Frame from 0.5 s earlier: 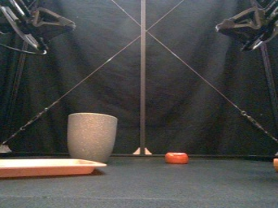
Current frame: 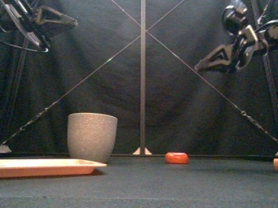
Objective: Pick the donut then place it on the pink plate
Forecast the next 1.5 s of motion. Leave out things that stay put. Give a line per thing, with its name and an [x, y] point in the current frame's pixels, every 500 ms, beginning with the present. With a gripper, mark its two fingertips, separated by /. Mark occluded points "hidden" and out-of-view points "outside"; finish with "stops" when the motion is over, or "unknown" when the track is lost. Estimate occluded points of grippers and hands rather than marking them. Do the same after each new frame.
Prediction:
left gripper: [77, 23]/[77, 25] [77, 26]/[76, 29] [76, 33]/[75, 35] [75, 39]/[74, 41]
right gripper: [195, 67]/[196, 69] [182, 96]/[185, 106] [174, 133]/[182, 136] [171, 149]/[177, 150]

